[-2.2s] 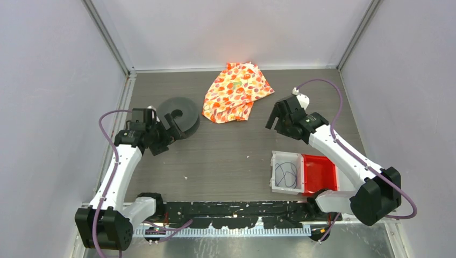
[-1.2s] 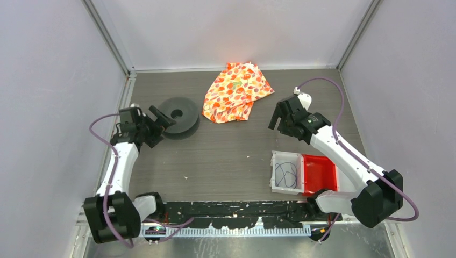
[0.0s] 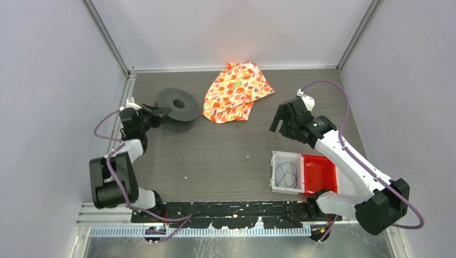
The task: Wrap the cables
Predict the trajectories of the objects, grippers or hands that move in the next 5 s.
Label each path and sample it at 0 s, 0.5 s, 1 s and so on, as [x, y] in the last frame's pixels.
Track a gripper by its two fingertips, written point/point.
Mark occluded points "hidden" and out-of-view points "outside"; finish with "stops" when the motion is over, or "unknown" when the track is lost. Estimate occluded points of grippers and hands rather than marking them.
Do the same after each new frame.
dark grey spool: [178, 108] [186, 107] [218, 122] [242, 122] [242, 124] [241, 126] [239, 131] stops
thin purple cable: [286, 175] [286, 175] [286, 175] [286, 175] [286, 175] [286, 175] [285, 171] [288, 154] [290, 141] [295, 134] [302, 120]
robot's left gripper: [169, 109]/[169, 109] [187, 105]/[187, 104] [221, 124]/[222, 125] [243, 124]/[244, 125] [247, 118]/[251, 120] [246, 119]/[252, 122] [248, 119]/[254, 122] [224, 108]/[239, 112] [219, 120]/[235, 125] [220, 121]/[236, 126] [237, 108]/[252, 117]
robot's right gripper: [274, 128]/[293, 135] [275, 127]/[295, 133] [281, 131]/[301, 137] [281, 151]/[293, 154] [280, 163]/[291, 166] [277, 170]/[286, 172] [285, 165]/[285, 165] [294, 139]/[294, 139] [303, 118]/[303, 118] [303, 119]/[303, 119] [324, 92]/[324, 92]

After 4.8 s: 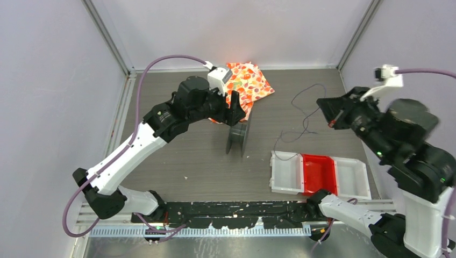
thin purple cable: [302, 121] [303, 117] [290, 98] [277, 80] [295, 65] [305, 73] [298, 77] [294, 73] [290, 78] [289, 80] [289, 84]
robot's left gripper: [230, 107]/[246, 114] [248, 115]/[261, 124] [249, 121]/[261, 126] [245, 119]/[257, 124] [260, 127]/[268, 127] [262, 126]/[272, 127] [256, 119]/[266, 125] [258, 113]/[267, 120] [270, 115]/[277, 115] [276, 117]/[281, 116] [275, 118]/[275, 118]
robot's right gripper: [317, 99]/[317, 99] [318, 87]/[318, 87] [311, 74]/[311, 74] [294, 49]/[294, 48] [314, 38]/[315, 38] [326, 38]/[326, 38] [318, 39]/[318, 39] [310, 42]/[310, 42] [306, 44]/[306, 44] stops

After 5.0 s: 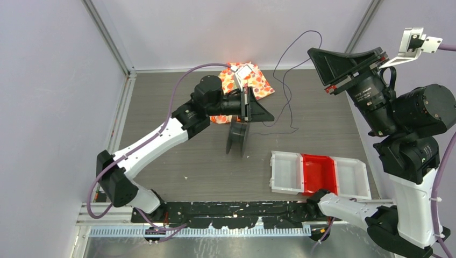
thin purple cable: [289, 84] [291, 88] [303, 102] [287, 138] [281, 143] [280, 144] [279, 146] [291, 150] [284, 159] [284, 163] [284, 163]
robot's left gripper: [274, 118]/[274, 118] [264, 112]/[265, 112] [256, 96]/[256, 96] [268, 104]/[268, 104] [269, 100]/[269, 100] [269, 99]/[269, 99] [263, 97]/[265, 97] [226, 96]/[238, 94] [229, 107]/[239, 107] [242, 111]/[245, 113] [252, 121]/[254, 123]
robot's right gripper: [308, 47]/[308, 47] [313, 53]/[313, 53] [324, 101]/[326, 101] [293, 121]/[317, 119] [257, 138]/[272, 130] [250, 124]/[262, 116] [260, 120]/[260, 120] [275, 113]/[275, 113] [252, 148]/[252, 148] [253, 152]/[253, 152] [252, 152]/[252, 152]

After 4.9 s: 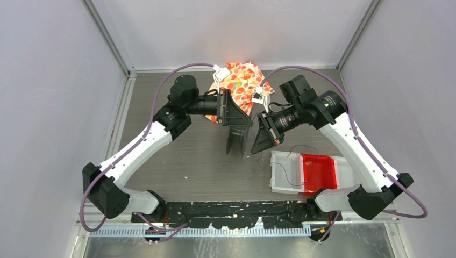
thin purple cable: [284, 163] [282, 162] [279, 147] [279, 147] [279, 148] [277, 152] [276, 157] stops
robot's left gripper: [251, 120]/[253, 123] [258, 122]/[258, 122] [244, 106]/[244, 106] [240, 107]/[240, 107] [240, 107]/[240, 107] [236, 107]/[237, 107] [229, 106]/[229, 106] [209, 111]/[210, 110] [204, 118]/[205, 117] [202, 120]/[204, 119] [199, 121]/[201, 120]
robot's right gripper: [252, 152]/[252, 152] [252, 152]/[255, 150] [272, 139]/[285, 129] [246, 127]/[256, 117] [237, 123]/[242, 118] [242, 122]/[242, 122] [261, 124]/[272, 119] [266, 155]/[279, 152] [252, 184]/[262, 176] [252, 172]/[264, 167] [249, 188]/[261, 181]

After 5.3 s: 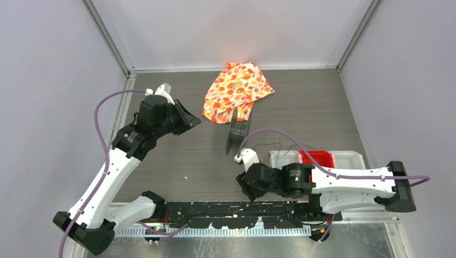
thin purple cable: [275, 160] [275, 160] [275, 160] [275, 160] [276, 158] [280, 151] [280, 151] [279, 152] [276, 149] stops
robot's left gripper: [197, 121]/[199, 120] [196, 121]/[198, 120] [194, 121]/[197, 120] [195, 123]/[197, 122] [198, 123]/[200, 122] [221, 137]/[231, 140] [238, 131]/[249, 142] [244, 128]/[245, 129] [239, 114]/[240, 114] [237, 114]/[237, 114] [236, 118]/[236, 117]
robot's right gripper: [244, 191]/[254, 180] [247, 197]/[256, 185] [249, 199]/[258, 188] [254, 192]/[258, 189] [251, 172]/[251, 172] [251, 110]/[251, 110] [242, 115]/[242, 115] [239, 114]/[240, 114] [275, 117]/[291, 113] [245, 137]/[257, 126] [235, 129]/[240, 123]

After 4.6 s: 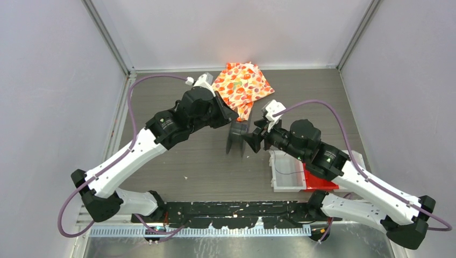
robot's left gripper: [236, 115]/[237, 115] [235, 118]/[236, 117] [236, 118]/[236, 118] [221, 118]/[236, 112] [207, 118]/[227, 121] [213, 132]/[231, 137] [220, 129]/[236, 134] [222, 126]/[237, 130] [215, 126]/[232, 131] [217, 132]/[232, 137] [221, 128]/[235, 135]
robot's right gripper: [242, 135]/[253, 122] [236, 128]/[240, 123] [238, 126]/[238, 126] [246, 130]/[246, 130] [246, 135]/[246, 135] [237, 131]/[237, 131] [232, 127]/[232, 127] stops

